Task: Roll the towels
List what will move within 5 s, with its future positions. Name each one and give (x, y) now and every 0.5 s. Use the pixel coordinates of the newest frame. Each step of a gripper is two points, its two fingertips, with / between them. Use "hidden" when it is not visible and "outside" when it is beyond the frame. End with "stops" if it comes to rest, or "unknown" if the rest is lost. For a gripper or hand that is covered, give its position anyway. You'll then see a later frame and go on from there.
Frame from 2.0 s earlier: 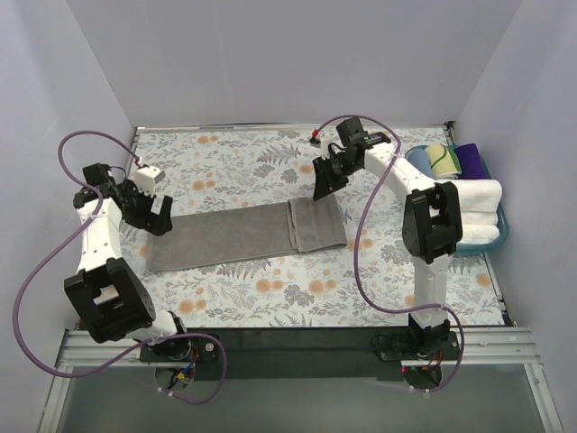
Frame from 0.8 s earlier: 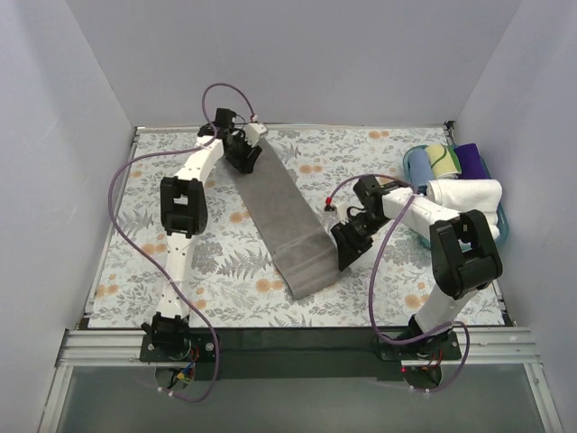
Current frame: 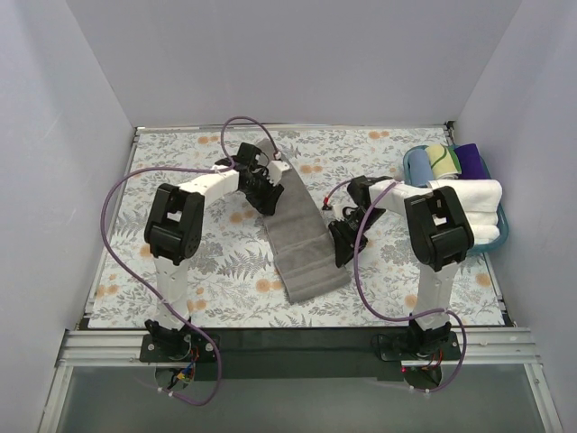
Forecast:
grey towel: (298, 224) (285, 209) (283, 205) (283, 205) (283, 206) (281, 213) (280, 209) stops
robot's left gripper: (271, 213)/(279, 213) (265, 188)/(273, 188) (247, 179)/(269, 179) (272, 275)/(279, 292) (278, 285)/(281, 292) (285, 294)/(285, 294) (284, 272)/(284, 272) (281, 262)/(281, 262) (279, 260)/(279, 260) (250, 250)/(255, 251) (272, 266)/(280, 281)
robot's right gripper: (336, 266)/(340, 265) (321, 270)/(325, 270) (321, 241)/(326, 237) (300, 252)/(302, 251) (300, 254)/(301, 253) (304, 268)/(305, 268) (303, 248)/(306, 244) (310, 254)/(317, 244) (307, 253)/(310, 251) (309, 257)/(309, 257) (309, 258)/(309, 258)

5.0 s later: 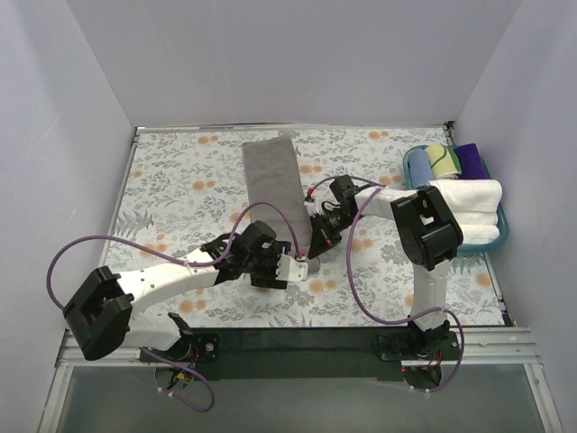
grey towel: (279, 207) (279, 208) (280, 208) (281, 210) (280, 214) (281, 215) (281, 217) (281, 218) stops
robot's left gripper: (272, 267)/(280, 283) (282, 269)/(288, 282) (285, 275)/(285, 275) (286, 272)/(286, 273) (286, 278)/(286, 277) (284, 277)/(286, 276) (263, 261)/(268, 259) (258, 260)/(266, 274) (272, 277)/(275, 286) (274, 286)/(274, 288) (274, 284)/(275, 284)
robot's right gripper: (309, 258)/(309, 258) (311, 259)/(311, 259) (325, 242)/(330, 240) (332, 234)/(339, 217) (301, 276)/(300, 259) (296, 274)/(296, 274) (297, 276)/(297, 276) (297, 277)/(297, 277) (295, 274)/(295, 274) (313, 244)/(316, 241) (311, 257)/(314, 239)

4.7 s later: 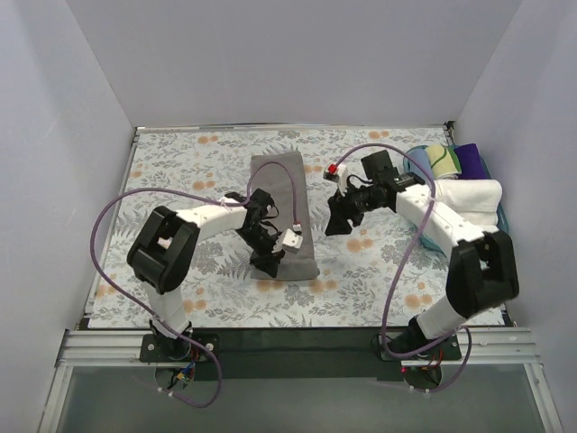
grey towel: (282, 216) (279, 226) (278, 226) (278, 226) (276, 227) (284, 240) (283, 240) stops
robot's left gripper: (274, 284)/(274, 285) (273, 287)/(274, 287) (273, 287)/(274, 287) (272, 288)/(273, 288) (264, 281)/(269, 280) (239, 250)/(248, 256) (251, 280)/(258, 297) (263, 294)/(267, 304) (266, 293)/(266, 294) (268, 283)/(269, 283) (269, 279)/(270, 278)
robot's right gripper: (325, 233)/(330, 224) (301, 277)/(300, 246) (296, 299)/(292, 269) (296, 293)/(291, 266) (289, 282)/(289, 281) (295, 294)/(295, 293) (292, 293)/(292, 293) (290, 290)/(291, 290) (301, 257)/(306, 255) (311, 251)/(316, 235) (294, 284)/(293, 268)

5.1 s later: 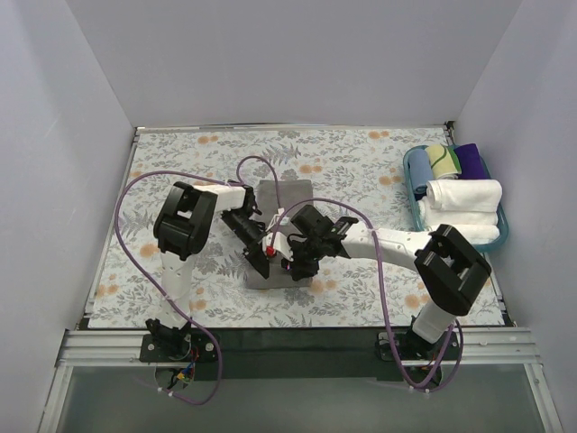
grey towel: (282, 235) (283, 233) (285, 233) (287, 235) (293, 244) (296, 248) (296, 247) (295, 248) (294, 250) stops
robot's left gripper: (269, 278)/(271, 277) (247, 246)/(259, 251) (257, 269)/(265, 293) (268, 272)/(272, 286) (277, 281)/(279, 287) (284, 289)/(287, 292) (285, 285)/(289, 284) (279, 283)/(288, 281) (244, 216)/(260, 222) (252, 229)/(268, 248) (271, 264)/(279, 290)
robot's right gripper: (293, 279)/(293, 275) (292, 273)/(292, 272) (294, 270)/(294, 269) (295, 270)/(295, 270) (314, 247)/(318, 239) (338, 238)/(342, 227) (315, 285)/(314, 262) (309, 281)/(309, 280) stops

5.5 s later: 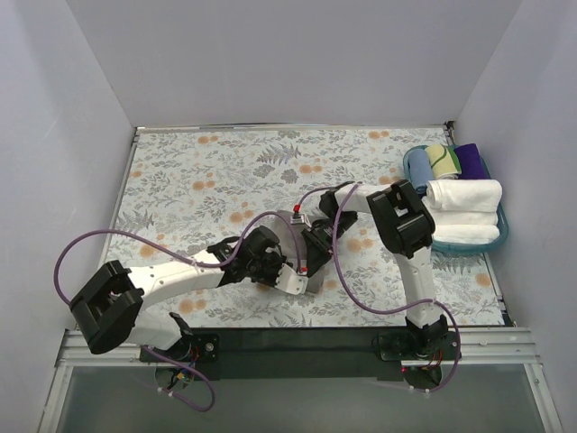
robot's left gripper: (277, 281)/(277, 283) (280, 281)/(281, 283) (285, 271)/(286, 271) (285, 273)/(288, 272) (258, 250)/(265, 253) (269, 272)/(274, 290) (273, 275)/(276, 287) (280, 279)/(280, 281) (284, 265)/(285, 266) (286, 262)/(287, 262) (286, 259)/(288, 259)
robot's right gripper: (307, 275)/(309, 275) (334, 229)/(338, 222) (322, 273)/(326, 253) (308, 268)/(308, 267) (299, 268)/(299, 267) (295, 273)/(295, 273) (295, 272)/(296, 273) (315, 241)/(319, 238) (337, 238)/(344, 223) (302, 266)/(303, 240) (302, 261)/(301, 258)

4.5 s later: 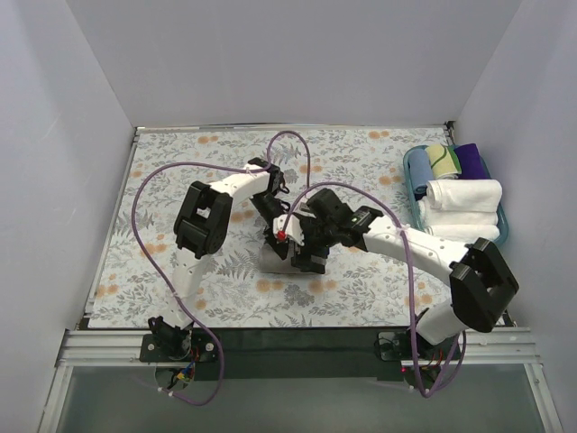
grey towel: (292, 258) (292, 257) (285, 248) (287, 248) (291, 253) (292, 253) (292, 256) (292, 261) (291, 264) (312, 249) (381, 228)
robot's left gripper: (286, 262)/(288, 262) (285, 259)/(288, 258) (245, 218)/(252, 217) (271, 252)/(279, 261) (279, 260)/(280, 262) (283, 256)/(284, 257) (284, 254)/(285, 255) (284, 257)/(284, 257) (281, 261)/(282, 260) (266, 250)/(271, 246) (264, 233)/(270, 230)
robot's right gripper: (301, 268)/(301, 242) (302, 260)/(301, 259) (296, 252)/(296, 249) (295, 254)/(295, 252) (300, 259)/(299, 252) (327, 249)/(332, 225) (307, 270)/(310, 240) (297, 270)/(298, 243) (299, 274)/(298, 256) (310, 268)/(310, 257) (390, 228)/(393, 217)

